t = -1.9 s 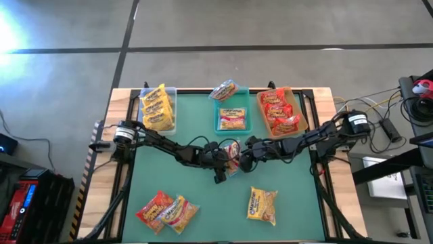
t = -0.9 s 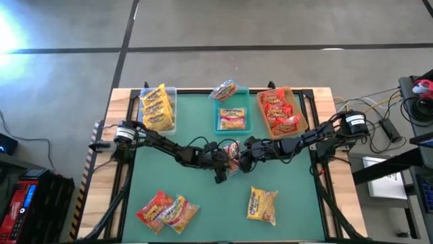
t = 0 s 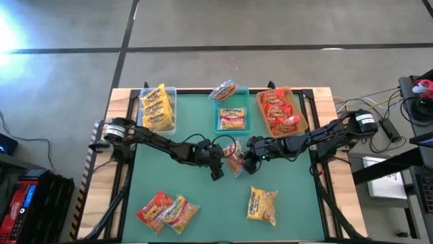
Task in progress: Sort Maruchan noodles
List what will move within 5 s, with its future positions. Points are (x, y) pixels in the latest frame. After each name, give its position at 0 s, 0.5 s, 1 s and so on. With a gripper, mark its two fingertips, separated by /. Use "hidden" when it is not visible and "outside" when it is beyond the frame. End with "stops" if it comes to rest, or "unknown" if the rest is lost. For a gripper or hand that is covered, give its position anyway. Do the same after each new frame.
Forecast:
clear pink-and-yellow noodle packet: (234, 158) (235, 159) (235, 159) (235, 159) (235, 159) (235, 159) (234, 159) (234, 160) (235, 161) (239, 155) (241, 137)
robot's right gripper: (240, 157)/(241, 155) (242, 154)/(243, 153) (243, 152)/(245, 148) (242, 152)/(246, 147) (240, 155)/(244, 148) (238, 156)/(243, 149) (234, 160)/(239, 153) (235, 159)/(238, 155) (236, 160)/(238, 156) (241, 156)/(242, 152) (244, 140)/(245, 135)

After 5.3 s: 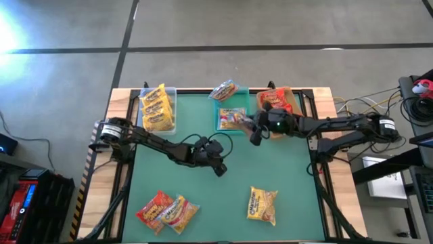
clear pink-and-yellow noodle packet: (240, 122) (241, 110) (240, 105) stops
yellow noodle packet: (262, 205) (262, 205) (262, 205) (262, 205) (262, 205) (262, 205) (262, 205) (258, 200) (253, 194) stops
robot's left gripper: (222, 152)/(225, 155) (221, 149)/(224, 152) (220, 148)/(223, 152) (221, 150)/(223, 154) (222, 162)/(224, 167) (231, 179)/(231, 184) (236, 190)/(236, 195) (240, 196)/(240, 202) (238, 197)/(238, 202) (235, 200)/(235, 205) (237, 192)/(238, 197)
robot's right gripper: (244, 123)/(245, 118) (241, 108)/(243, 103) (238, 107)/(239, 103) (245, 138)/(246, 134) (252, 178)/(252, 173) (263, 199)/(265, 194) (267, 212)/(268, 207) (265, 210)/(267, 204) (255, 193)/(257, 187) (263, 192)/(265, 187) (261, 200)/(262, 195)

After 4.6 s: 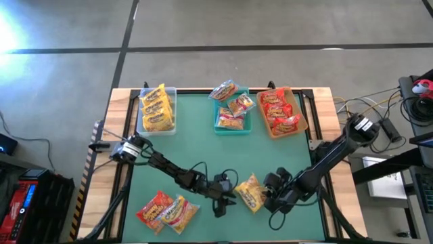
yellow noodle packet: (252, 193) (250, 197) (251, 195) (250, 196) (248, 197) (248, 196) (248, 194) (247, 193) (244, 192) (243, 185) (242, 165)
robot's left gripper: (236, 199)/(236, 204) (238, 191)/(238, 196) (237, 193)/(237, 198) (237, 197)/(237, 202) (238, 192)/(239, 197) (236, 205)/(237, 212) (239, 200)/(243, 204) (240, 190)/(245, 193) (240, 189)/(244, 191) (241, 190)/(243, 192) (241, 168)/(243, 171)
robot's right gripper: (264, 193)/(266, 188) (260, 199)/(262, 195) (258, 197)/(259, 192) (260, 194)/(261, 188) (257, 195)/(258, 190) (256, 195)/(258, 189) (256, 195)/(257, 189) (255, 193)/(256, 187) (251, 193)/(252, 187) (257, 201)/(257, 195) (261, 199)/(261, 193)

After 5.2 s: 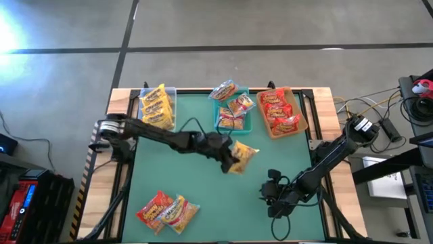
yellow noodle packet: (242, 157) (205, 131) (187, 129) (169, 126) (155, 124) stops
robot's left gripper: (238, 157)/(239, 160) (204, 130)/(206, 135) (168, 111)/(170, 115) (155, 120)/(156, 126) (154, 122)/(155, 128) (148, 106)/(150, 111) (153, 112)/(157, 117) (186, 135)/(190, 139) (175, 188)/(177, 193) (152, 221)/(154, 227) (158, 220)/(159, 227)
robot's right gripper: (260, 198)/(260, 193) (255, 188)/(256, 182) (252, 181)/(253, 176) (252, 180)/(253, 175) (252, 180)/(253, 175) (252, 180)/(253, 175) (253, 177)/(255, 171) (251, 175)/(253, 171) (248, 174)/(251, 169) stops

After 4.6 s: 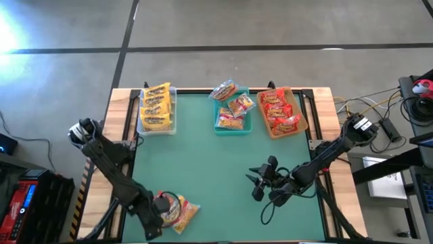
clear pink-and-yellow noodle packet: (179, 214) (186, 213) (193, 211) (196, 210) (196, 209) (199, 202) (209, 186) (219, 179) (228, 173) stops
robot's left gripper: (154, 221)/(155, 227) (162, 216)/(163, 223) (184, 192)/(185, 198) (185, 221)/(186, 227) (190, 229)/(191, 235) (189, 213)/(190, 220) (199, 196)/(198, 201) (208, 183)/(206, 187) (218, 176)/(216, 180) (215, 179)/(215, 184) (221, 173)/(223, 177)

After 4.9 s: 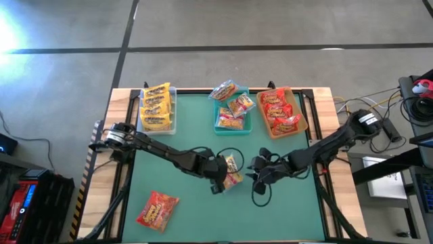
robot's left gripper: (220, 172)/(221, 176) (219, 172)/(221, 176) (217, 175)/(219, 179) (218, 173)/(220, 176) (223, 169)/(224, 173) (224, 169)/(226, 173) (225, 169)/(227, 172) (225, 168)/(227, 172) (223, 164)/(225, 168) (222, 160)/(225, 164) (227, 165)/(229, 169)
robot's right gripper: (246, 175)/(247, 169) (248, 170)/(250, 166) (245, 168)/(247, 164) (243, 166)/(247, 160) (243, 166)/(248, 160) (240, 168)/(245, 162) (236, 170)/(241, 165) (235, 170)/(239, 166) (236, 170)/(238, 167) (241, 162)/(241, 161) (241, 166)/(244, 162)

